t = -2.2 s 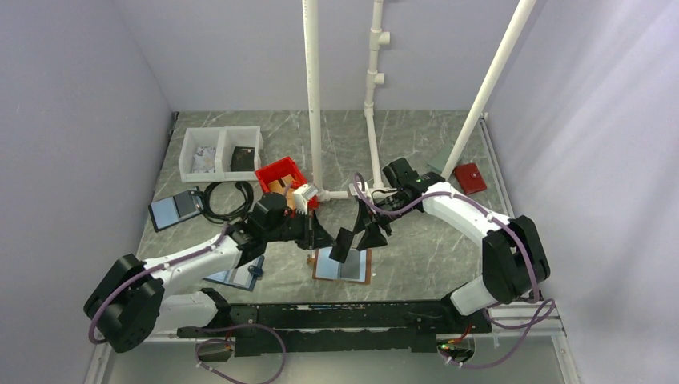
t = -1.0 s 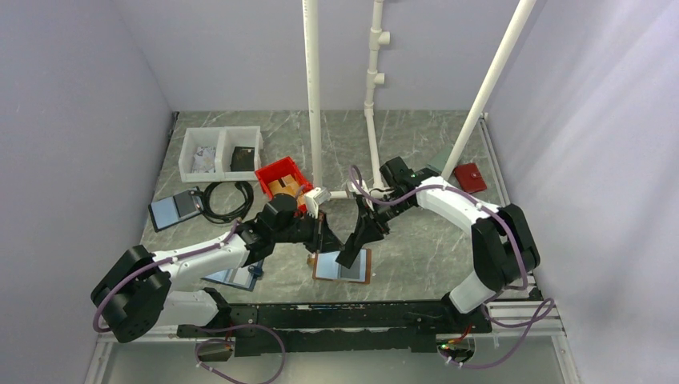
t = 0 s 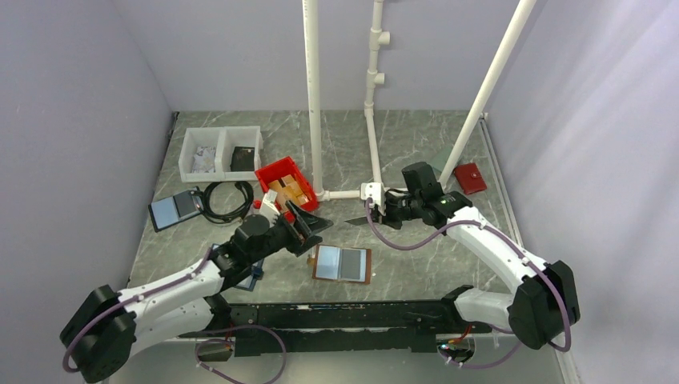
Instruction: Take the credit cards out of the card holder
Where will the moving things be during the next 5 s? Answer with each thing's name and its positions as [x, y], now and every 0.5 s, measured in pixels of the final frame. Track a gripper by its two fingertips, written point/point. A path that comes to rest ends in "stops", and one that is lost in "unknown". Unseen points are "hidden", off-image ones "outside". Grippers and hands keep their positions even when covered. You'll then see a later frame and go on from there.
black credit card: [358, 221] [348, 220] [346, 224] [339, 227] [322, 232] [291, 204] [259, 175] [243, 160] [237, 154] [230, 147] [230, 139]
robot's left gripper: [321, 237]/[331, 222] [341, 233]/[348, 213] [353, 224]/[354, 221] [346, 227]/[346, 227] [323, 234]/[323, 234] [297, 211]/[297, 211] [268, 189]/[268, 189] [248, 170]/[248, 170] [239, 160]/[239, 160] [233, 149]/[233, 149] [228, 135]/[228, 135]
robot's right gripper: [368, 220]/[368, 220] [360, 226]/[360, 226] [358, 227]/[358, 227] [362, 252]/[356, 233] [367, 260]/[360, 239] stops

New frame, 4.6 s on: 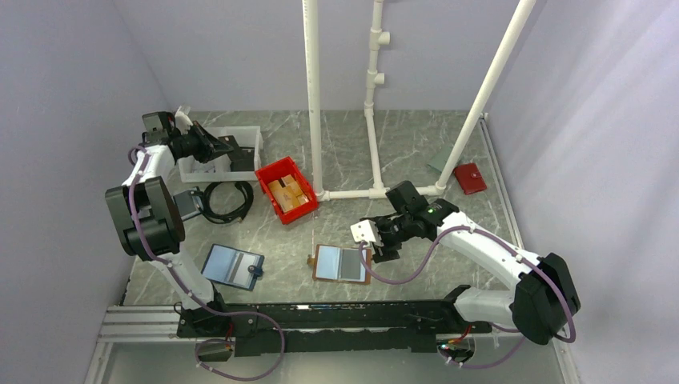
black credit card: [229, 146] [230, 138] [240, 145] [243, 156] stops
robot's left gripper: [233, 148]/[233, 148] [229, 135]/[229, 135] [244, 142]/[244, 142] [237, 151]/[240, 150] [205, 154]/[231, 148] [228, 189]/[254, 189] [223, 188]/[251, 188] [223, 190]/[251, 190] [223, 191]/[251, 190] [237, 166]/[259, 164] [242, 167]/[261, 166]
robot's right gripper: [372, 259]/[365, 238] [372, 259]/[365, 239] [372, 259]/[365, 239] [373, 258]/[366, 238] [384, 241]/[381, 218] [411, 220]/[422, 193] [441, 184]/[464, 172] [451, 166]/[473, 159] [456, 154]/[479, 148] stops

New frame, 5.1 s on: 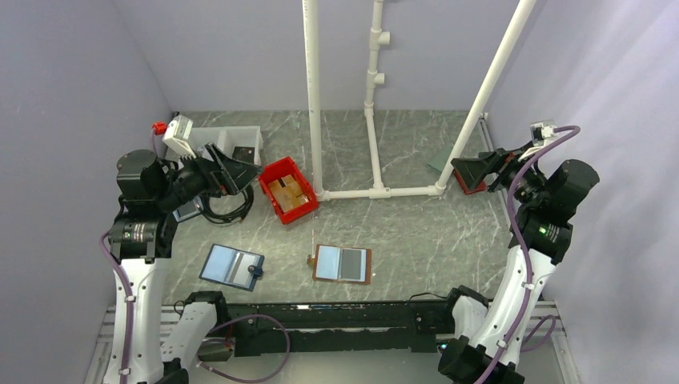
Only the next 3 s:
robot's left gripper: [242, 168]/[261, 167] [241, 173]/[261, 172] [241, 177]/[261, 177] stops

